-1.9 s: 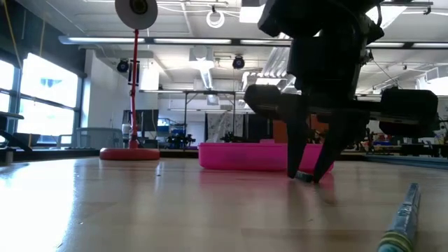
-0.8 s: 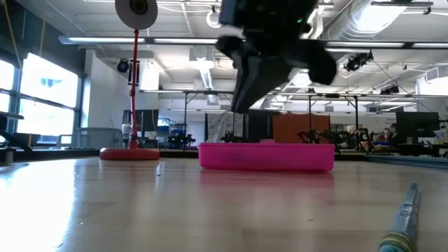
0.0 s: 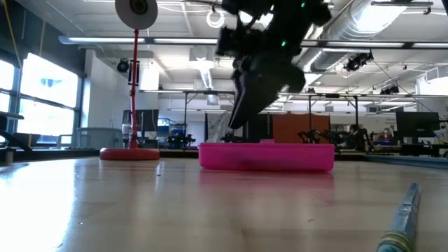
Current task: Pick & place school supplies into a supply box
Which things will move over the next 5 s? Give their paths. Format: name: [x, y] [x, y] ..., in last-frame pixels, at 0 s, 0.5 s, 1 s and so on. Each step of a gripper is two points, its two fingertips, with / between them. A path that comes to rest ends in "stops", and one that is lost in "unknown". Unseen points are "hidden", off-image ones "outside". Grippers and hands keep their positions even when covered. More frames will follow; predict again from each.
blue pencil: [404, 220] [404, 220] [404, 220] [404, 220] [404, 220] [365, 212] [305, 140] [258, 137] hidden hidden hidden
robot's right gripper: [234, 127]/[232, 125] [348, 67]/[323, 72] [416, 95]/[365, 98] [427, 180]/[384, 174] [427, 200]/[387, 193] [401, 199]/[397, 198] [286, 106]/[286, 106] [262, 124]/[262, 124] [284, 145]/[284, 145] [270, 134]/[271, 132] [262, 126]/[262, 126]

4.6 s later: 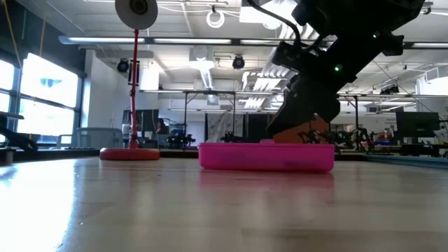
yellow-green crayon: hidden hidden hidden hidden hidden hidden hidden [186, 127] [235, 92] [251, 132] hidden
robot's left gripper: outside outside outside outside outside outside [92, 178]/[96, 177] [184, 138]/[188, 137] [248, 84]/[251, 83] [262, 124]/[264, 123] [261, 124]/[268, 121]
robot's right gripper: [267, 132]/[268, 130] [260, 123]/[261, 124] [252, 108]/[253, 111] [246, 89]/[247, 94] [245, 88]/[246, 93] [245, 88]/[246, 93] [246, 90]/[247, 94] [247, 92]/[248, 96] [315, 114]/[309, 121] [397, 98]/[376, 109] [423, 70]/[397, 88]

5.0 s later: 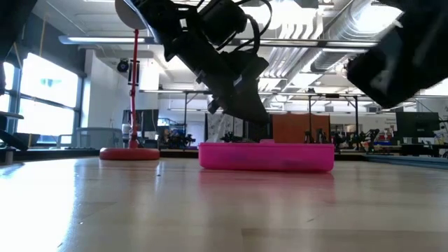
robot's left gripper: [261, 124]/[268, 121] [269, 114]/[280, 108] [274, 108]/[285, 102] stops
robot's right gripper: [423, 70]/[397, 88] outside outside outside outside outside outside outside outside outside outside

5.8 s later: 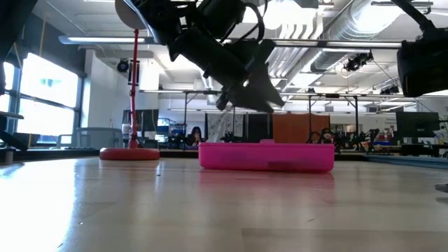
black pen: [445, 188] [342, 141] [281, 112] hidden hidden hidden hidden hidden hidden hidden hidden
robot's left gripper: [273, 111]/[283, 104] [230, 49]/[238, 38] [222, 38]/[230, 26] [219, 42]/[226, 32] [215, 46]/[222, 36] [215, 47]/[223, 35] stops
robot's right gripper: outside [329, 119]/[329, 120] [274, 111]/[274, 111] [261, 103]/[261, 103] outside outside outside outside outside outside outside

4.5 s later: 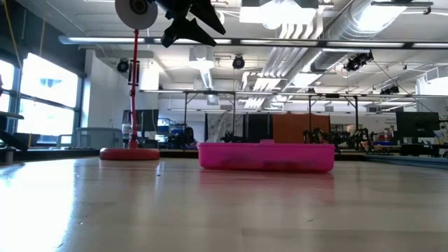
yellow pencil: hidden hidden hidden hidden hidden [413, 99] [303, 110] hidden hidden hidden hidden
robot's left gripper: [216, 46]/[225, 33] [216, 46]/[225, 33] [216, 46]/[225, 33] [216, 46]/[225, 33] [216, 46]/[225, 33] [216, 46]/[225, 33] [218, 43]/[227, 30] [219, 41]/[229, 28] [218, 43]/[226, 31] [191, 65]/[199, 61] [184, 75]/[188, 70]
robot's right gripper: outside outside [39, 22]/outside outside outside outside [252, 98]/[253, 98] [246, 134]/[247, 133] [240, 103]/[242, 102] [271, 101]/[274, 100] [285, 112]/[285, 112]

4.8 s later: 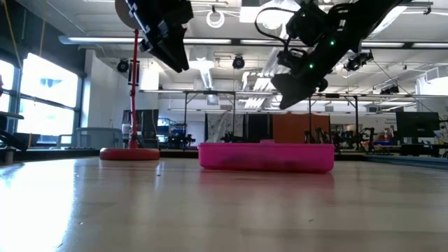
pink plastic supply box: [266, 157] [266, 157] [267, 157] [271, 157] [270, 152] [240, 152] [202, 156] [180, 157] stops
robot's left gripper: [181, 72]/[188, 69] [188, 99]/[188, 98] [203, 142]/[204, 142] [208, 142]/[208, 142] [207, 142]/[207, 142] [210, 142]/[210, 142] [202, 145]/[202, 145] [168, 102]/[169, 102] [101, 118]/[102, 118] [89, 134]/[91, 134] [101, 135]/[103, 135]
robot's right gripper: [281, 107]/[281, 107] [294, 122]/[294, 122] [308, 142]/[308, 142] [304, 153]/[304, 153] [299, 132]/[299, 132] [293, 127]/[293, 127] [284, 121]/[284, 121] [294, 141]/[294, 141] [286, 147]/[286, 147] [272, 161]/[272, 161] [253, 150]/[253, 150]

